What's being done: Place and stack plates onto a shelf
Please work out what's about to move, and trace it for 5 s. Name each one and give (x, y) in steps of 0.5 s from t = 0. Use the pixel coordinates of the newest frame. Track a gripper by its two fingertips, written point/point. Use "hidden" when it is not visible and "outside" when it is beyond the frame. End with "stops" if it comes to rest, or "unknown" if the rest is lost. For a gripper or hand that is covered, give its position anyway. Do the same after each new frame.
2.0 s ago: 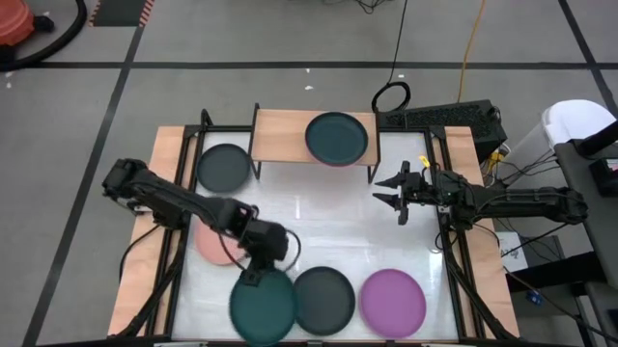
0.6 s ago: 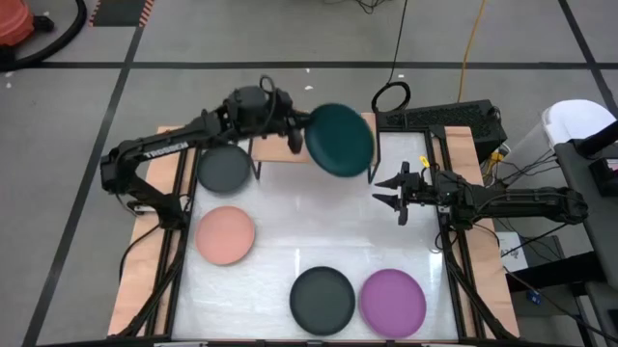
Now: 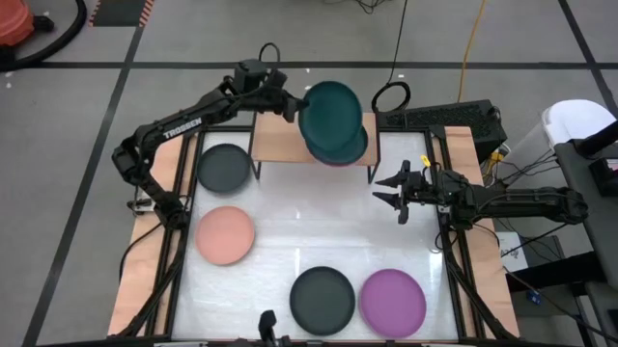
teal plate: (330, 116) (333, 127) (336, 136) (337, 135) (338, 135) (341, 135) stops
robot's left gripper: (307, 104)/(308, 104) (313, 105)/(314, 106) (315, 96)/(319, 101) (278, 105)/(284, 112) (285, 131)/(290, 138) (301, 134)/(307, 141) (306, 133)/(311, 140) (288, 126)/(294, 134) (287, 127)/(293, 135) (286, 146)/(291, 154) (285, 178)/(287, 188)

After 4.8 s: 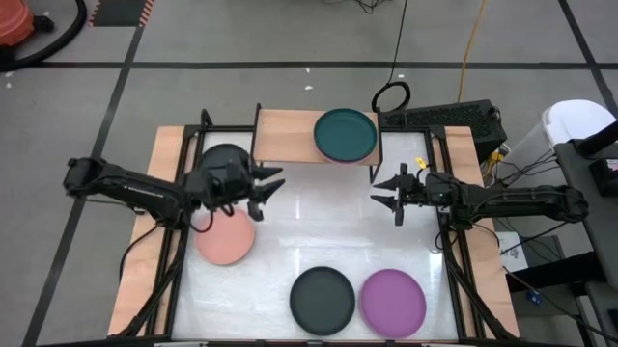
purple plate: (392, 304) (392, 304) (392, 304) (392, 304) (393, 301) (390, 295) (368, 263) (345, 199) (312, 144) (290, 121) (288, 119)
robot's left gripper: (283, 169)/(286, 179) (288, 178)/(290, 189) (288, 179)/(290, 190) (288, 179)/(290, 190) (288, 180)/(290, 190) (288, 180)/(290, 190) (288, 180)/(290, 190) (286, 180)/(288, 191) (272, 182)/(275, 194) stops
robot's right gripper: (371, 195)/(372, 187) (368, 194)/(369, 186) (375, 217)/(374, 208) (385, 261)/(382, 253) (386, 273)/(383, 265) (383, 268)/(383, 267) (373, 240)/(373, 240) (367, 164)/(367, 164) (331, 116)/(331, 116) (308, 94)/(308, 94) (307, 100)/(307, 100)

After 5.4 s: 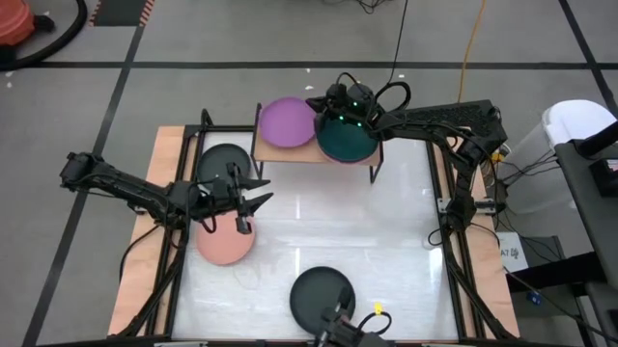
dark grey plate: (224, 168) (224, 168) (224, 168) (224, 168) (224, 168) (224, 167) (222, 163) (231, 145) (262, 116) (288, 96) (288, 111)
robot's left gripper: (271, 182)/(273, 194) (273, 183)/(276, 194) (287, 184)/(290, 194) (251, 185)/(256, 193) (235, 183)/(242, 189) (236, 181)/(242, 187) (235, 184)/(237, 185) (228, 149)/(229, 149) (271, 111)/(271, 111) (295, 124)/(295, 124) (293, 142)/(293, 143)
robot's right gripper: (307, 100)/(308, 99) (322, 91)/(322, 89) (358, 151)/(358, 149) (374, 185)/(374, 182) (372, 195)/(372, 193) stops

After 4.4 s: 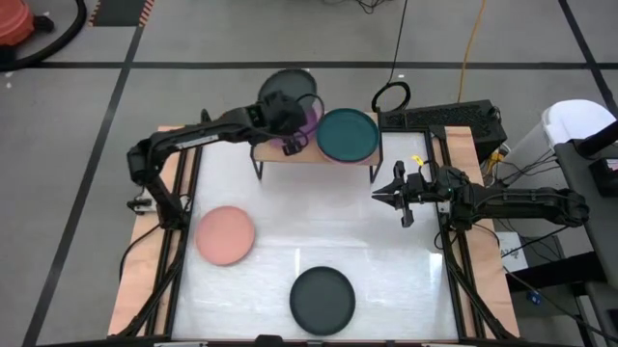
dark grey plate: (288, 93) (288, 108) (289, 123) stops
robot's left gripper: (295, 118)/(295, 119) (293, 141)/(293, 141) (293, 145)/(295, 151) (295, 133)/(300, 145) (307, 158)/(310, 174) (299, 189)/(301, 204) stops
robot's right gripper: (372, 195)/(372, 193) (372, 195)/(372, 193) (372, 195)/(372, 193) (372, 196)/(371, 193) (370, 198)/(370, 196) (365, 219)/(364, 217) (342, 252)/(340, 247) (326, 276)/(322, 267) (322, 281)/(318, 271) (318, 268)/(316, 258) (324, 267)/(322, 257)

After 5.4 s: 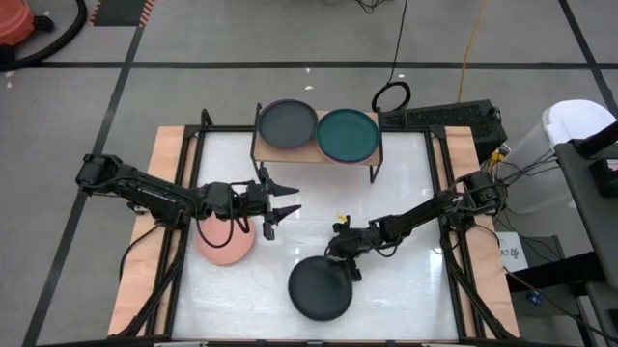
dark grey plate: (320, 288) (336, 293) (320, 239) (318, 136) (299, 102) (293, 113) (288, 124) stops
robot's left gripper: (300, 191)/(301, 206) (300, 191)/(301, 206) (298, 188)/(300, 202) (274, 193)/(278, 210) (275, 192)/(278, 209) (275, 193)/(278, 209) (276, 193)/(279, 210) (279, 189)/(282, 204) (279, 200)/(283, 210) (270, 228)/(275, 235) (254, 241)/(260, 247)
robot's right gripper: (327, 266)/(325, 257) (325, 261)/(325, 261) (320, 212)/(320, 212) (343, 114)/(343, 114) (316, 83)/(316, 83) (311, 95)/(311, 94) (308, 103)/(312, 96) (347, 172)/(347, 164) (381, 211)/(378, 201) (377, 189)/(379, 181) (377, 190)/(379, 181)

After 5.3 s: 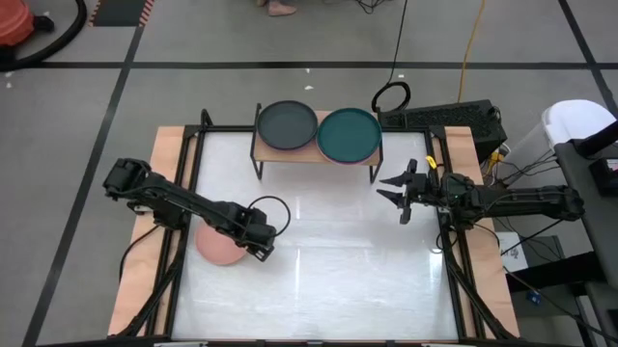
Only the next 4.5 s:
pink plate: (224, 235) (247, 220) (269, 206) (287, 159) (295, 114) (292, 117) (288, 121) stops
robot's left gripper: (249, 240)/(255, 246) (249, 245)/(255, 250) (263, 240)/(263, 240) (287, 190)/(287, 190) (292, 134)/(292, 134) (298, 146)/(298, 146) (299, 143)/(300, 148) (291, 123)/(295, 134) (270, 156)/(272, 163) (254, 180)/(255, 186)
robot's right gripper: (377, 190)/(379, 181) (377, 190)/(378, 182) (377, 190)/(378, 182) (377, 190)/(378, 182) (377, 190)/(378, 182) (376, 190)/(377, 182) (376, 191)/(377, 183) (376, 191)/(377, 183) (384, 192)/(386, 184) (395, 187)/(396, 179)

